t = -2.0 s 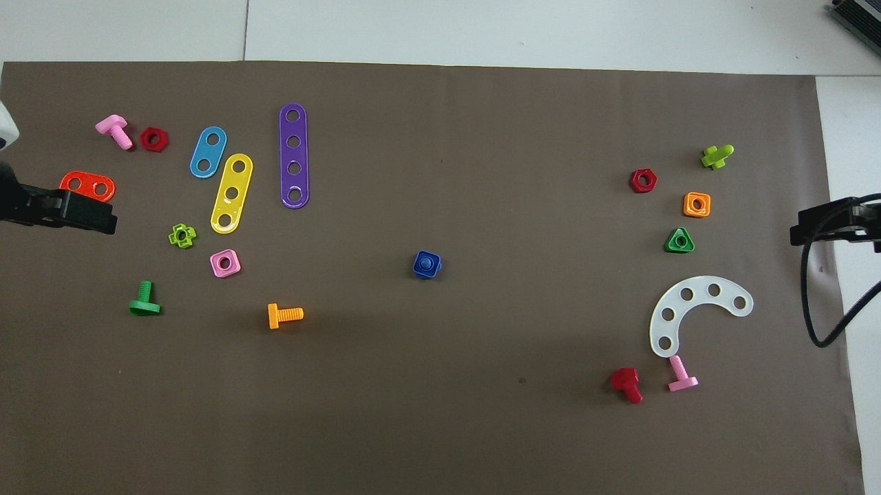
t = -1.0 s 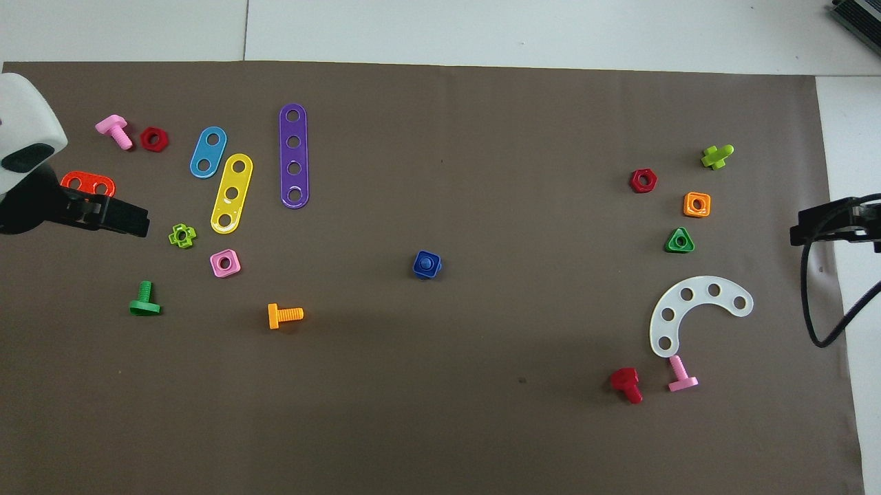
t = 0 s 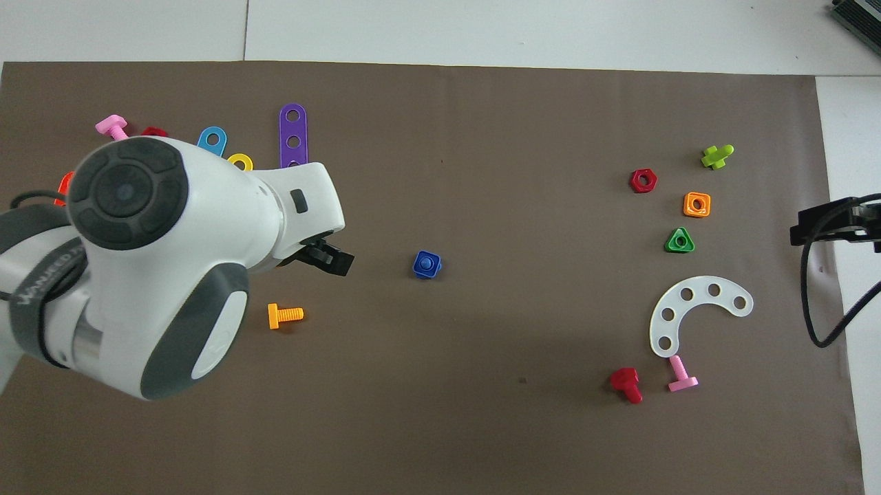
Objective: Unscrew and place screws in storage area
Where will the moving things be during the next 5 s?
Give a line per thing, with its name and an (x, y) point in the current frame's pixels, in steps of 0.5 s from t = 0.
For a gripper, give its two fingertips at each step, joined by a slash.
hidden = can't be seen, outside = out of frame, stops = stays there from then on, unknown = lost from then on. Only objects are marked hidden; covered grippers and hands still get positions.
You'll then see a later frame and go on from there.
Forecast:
blue square nut: (428, 264) (428, 264) hidden hidden hidden hidden hidden hidden hidden (303, 227) (286, 238)
robot's left gripper: (330, 253)/(271, 225) (406, 260)/(355, 236) (442, 267)/(395, 249) (447, 269)/(403, 253) (446, 268)/(407, 253) (440, 265)/(411, 254) (436, 258)/(414, 250) (436, 250)/(412, 242) (394, 238)/(369, 232) (316, 219)/(292, 218) (294, 232)/(270, 231)
robot's right gripper: (877, 242)/(798, 236) (877, 242)/(798, 236) (877, 242)/(798, 236) (877, 242)/(798, 236) (877, 242)/(798, 236) (877, 242)/(798, 236) (877, 242)/(798, 236) (877, 242)/(798, 236) (877, 242)/(799, 236) (862, 230)/(784, 226) (646, 226)/(581, 223)

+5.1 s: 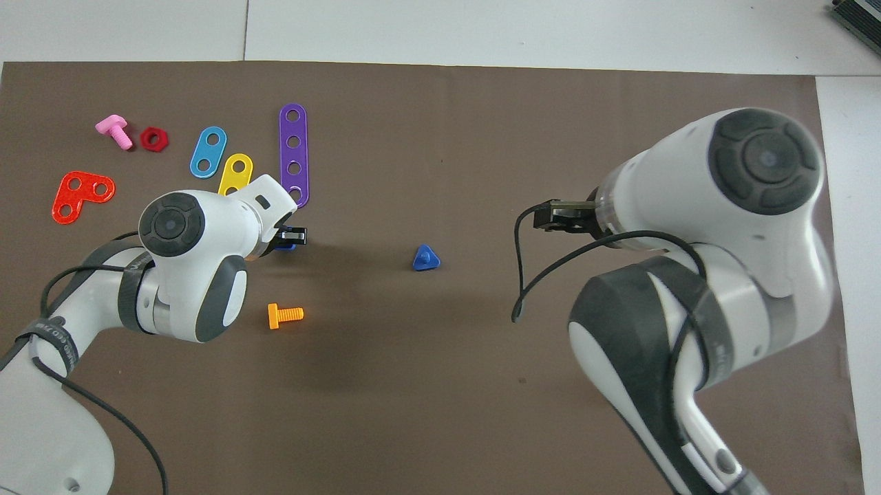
blue triangular-head screw: (427, 260) (427, 260) hidden hidden hidden hidden hidden hidden (639, 211) (644, 237) (637, 242)
robot's left gripper: (293, 232)/(270, 232) (293, 230)/(248, 227) (245, 230)/(189, 227) (118, 233)/(49, 226) (56, 202)/outside (70, 222)/outside (71, 226)/outside (62, 227)/outside stops
robot's right gripper: (627, 228)/(563, 223) (486, 244)/(432, 240) (453, 253)/(404, 253) (448, 256)/(410, 256) (441, 256)/(416, 256) (439, 256)/(419, 256) (435, 254)/(425, 254) (520, 205)/(508, 204) (649, 206)/(638, 207) (652, 235)/(642, 235) (648, 238)/(633, 238)

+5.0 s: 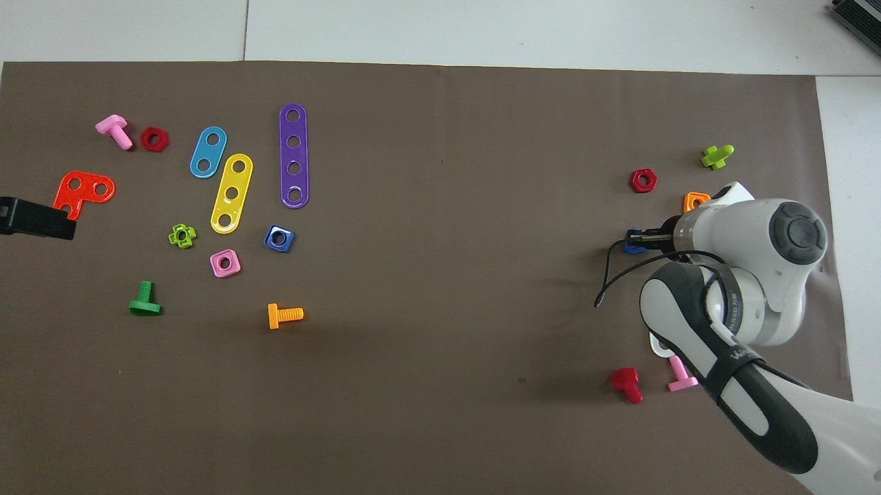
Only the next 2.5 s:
robot's right gripper: (648, 239)/(633, 238) (717, 195)/(665, 192) (856, 216)/(784, 208) outside/(804, 225) (854, 234)/(774, 232) (869, 236)/(788, 231)

